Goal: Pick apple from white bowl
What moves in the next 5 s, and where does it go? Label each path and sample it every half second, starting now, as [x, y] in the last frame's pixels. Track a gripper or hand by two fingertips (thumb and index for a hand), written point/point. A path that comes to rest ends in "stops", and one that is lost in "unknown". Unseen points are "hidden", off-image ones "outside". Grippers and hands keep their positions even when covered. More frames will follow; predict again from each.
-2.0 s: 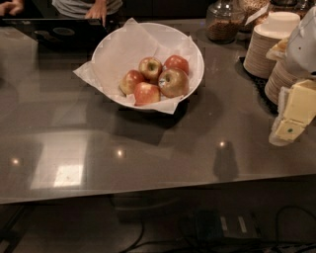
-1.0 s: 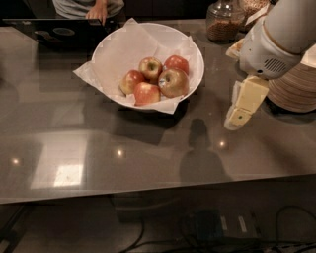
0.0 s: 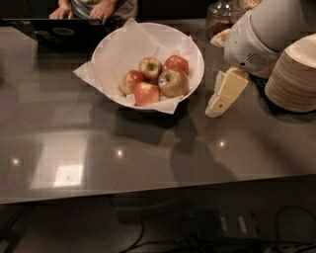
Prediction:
robot gripper: [209, 114]/[211, 42] [198, 109]/[203, 38] [188, 104]/[194, 41] [181, 99]/[187, 47] [179, 99]/[186, 49] [177, 96]/[183, 51] [174, 94]/[181, 51] [172, 93]/[179, 50] [171, 94]/[177, 53] [169, 93]/[175, 57] [167, 95]/[173, 60]
human hand on the right: [90, 17]/[94, 19] [90, 17]/[94, 19] [91, 17]/[94, 19] [90, 17]/[94, 19] [89, 17]/[93, 19] [90, 17]/[93, 19] [84, 13]/[88, 16] [75, 6]/[80, 11] [80, 7]/[85, 11] [85, 14]/[88, 17] [88, 16]/[91, 19]

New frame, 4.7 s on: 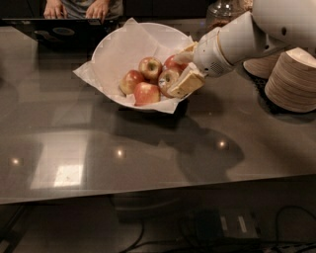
large apple with sticker: [173, 83] [173, 82] [173, 82] [173, 82] [172, 82] [172, 82] [172, 82] [173, 81] [174, 78] [169, 69] [165, 62]
red apple: [176, 67] [175, 67] [171, 69] [169, 70] [169, 70] [169, 70] [169, 70] [168, 72] [165, 79] [165, 82] [165, 83]
robot gripper: [169, 92]/[174, 59] [167, 96]/[172, 60] [162, 98]/[168, 63] [160, 99]/[166, 63] [160, 97]/[166, 64] [161, 94]/[167, 64] [160, 94]/[167, 64] [161, 93]/[167, 63] [164, 90]/[167, 59] [162, 79]/[162, 51] [161, 71]/[159, 44]
human hand on the left: [66, 17]/[59, 19] [65, 17]/[56, 19] [63, 15]/[53, 15] [62, 8]/[57, 10] [66, 8]/[62, 9] [64, 5]/[58, 4] outside [68, 17]/[64, 19] [88, 18]/[84, 20] [94, 14]/[94, 18] [90, 11]/[90, 14]
human hand on the right: [86, 16]/[89, 19] [89, 16]/[92, 18] [93, 16]/[95, 19] [78, 10]/[81, 15] [137, 11]/[136, 15] [201, 16]/[197, 18] [196, 15]/[190, 16] [188, 10]/[183, 11] [188, 10]/[183, 11] [201, 9]/[196, 12] outside

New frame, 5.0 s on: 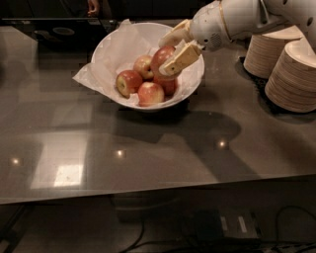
large apple with sticker: [165, 62] [163, 59] [161, 58] [152, 64] [149, 66] stops
robot gripper: [161, 71]/[159, 44] [159, 65]/[157, 41] [157, 60]/[157, 38] [155, 51]/[154, 42] [154, 48]/[153, 43] [154, 49]/[153, 44] [157, 54]/[156, 32] [163, 60]/[164, 7] [154, 59]/[154, 23] [146, 59]/[144, 40] [140, 64]/[139, 51]
human hand on the left: [90, 11]/[90, 14] [71, 11]/[72, 16] outside outside outside outside outside outside outside outside outside

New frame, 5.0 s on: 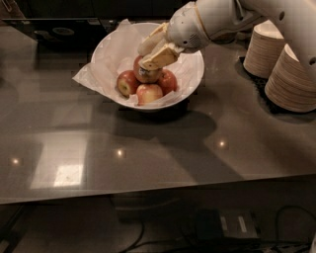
robot gripper: [140, 64]/[139, 51] [142, 78]/[140, 41] [150, 87]/[147, 31] [148, 85]/[146, 31] [147, 83]/[146, 39] [147, 84]/[147, 44] [145, 87]/[145, 48] [142, 86]/[143, 51] [140, 81]/[143, 51] stops

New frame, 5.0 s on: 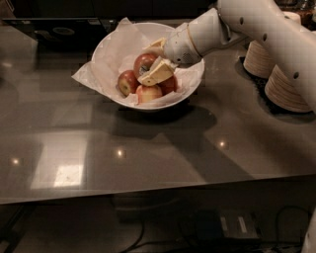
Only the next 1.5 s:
large apple with sticker: [149, 68] [151, 67] [157, 62] [160, 57]
robot gripper: [140, 81]/[143, 52] [143, 80]/[145, 51] [151, 75]/[149, 45] [156, 72]/[152, 40]

